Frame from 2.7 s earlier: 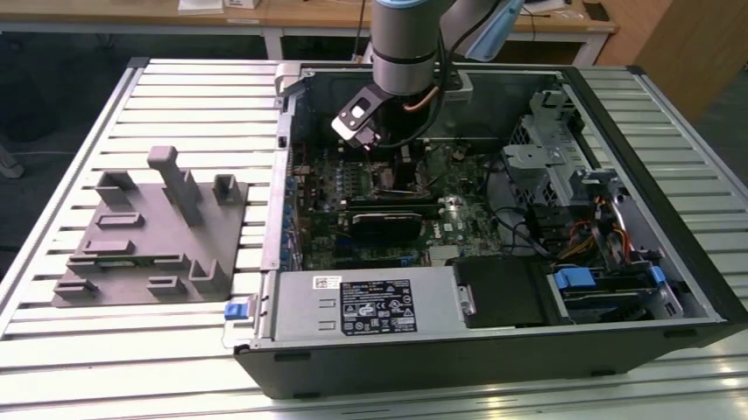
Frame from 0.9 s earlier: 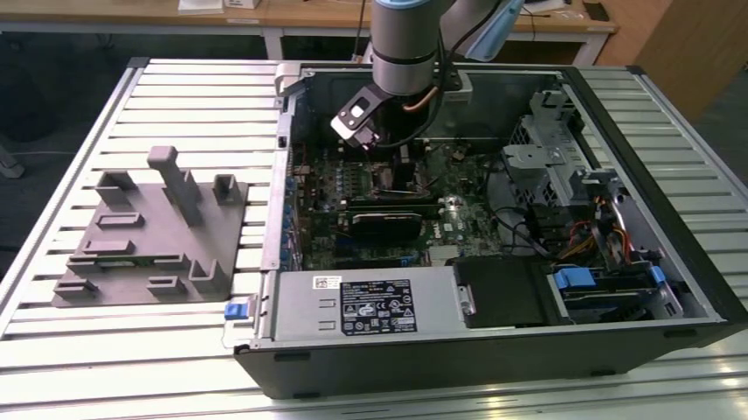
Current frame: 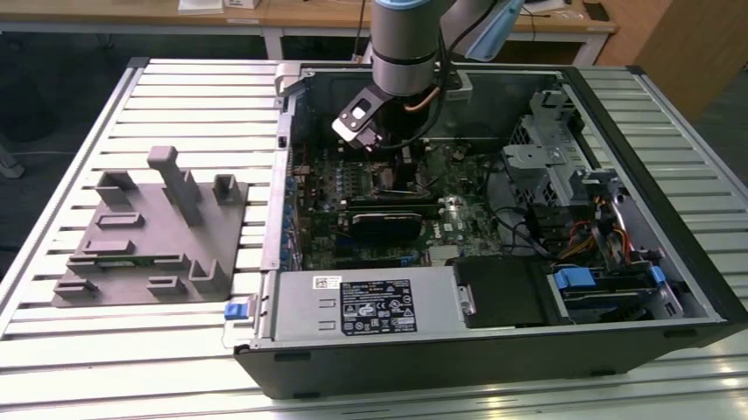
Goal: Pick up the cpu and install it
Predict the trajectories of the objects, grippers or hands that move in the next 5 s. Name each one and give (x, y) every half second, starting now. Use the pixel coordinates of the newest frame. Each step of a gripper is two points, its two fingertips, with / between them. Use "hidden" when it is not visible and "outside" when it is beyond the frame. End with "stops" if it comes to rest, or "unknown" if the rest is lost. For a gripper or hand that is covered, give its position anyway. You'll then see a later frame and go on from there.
gripper: (399, 191)/(395, 172) (399, 191)/(395, 172) (399, 192)/(395, 171) (399, 192)/(395, 169) (400, 190)/(395, 167) (399, 187)/(396, 169) (398, 181)/(397, 174) (398, 176)/(398, 175) (398, 174)/(398, 173) stops

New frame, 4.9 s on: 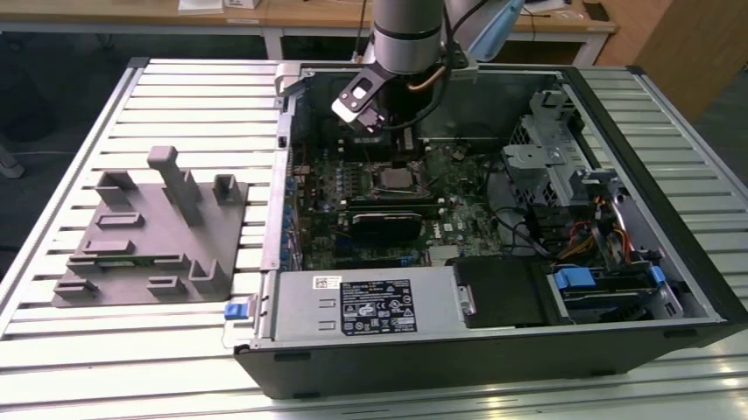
gripper: (399, 170)/(399, 170) (399, 168)/(399, 168) (399, 166)/(399, 166) (400, 163)/(400, 163) (401, 157)/(401, 157) (402, 148)/(402, 148) (403, 151)/(403, 150) (405, 152)/(405, 151) (411, 152)/(411, 151) (416, 152)/(416, 151) (421, 152)/(421, 151)

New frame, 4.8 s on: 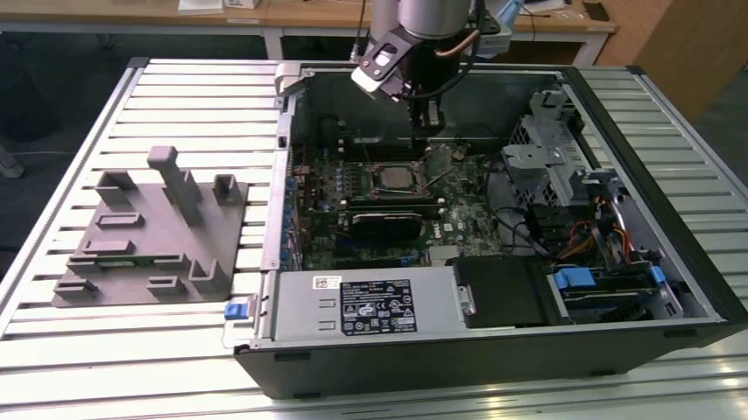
gripper: (418, 152)/(418, 151) (424, 153)/(424, 153) (433, 154)/(433, 153) (436, 155)/(436, 154) (441, 155)/(441, 155) (446, 156)/(446, 156) (451, 156)/(451, 156) (455, 156)/(455, 155) (458, 155)/(458, 155) stops

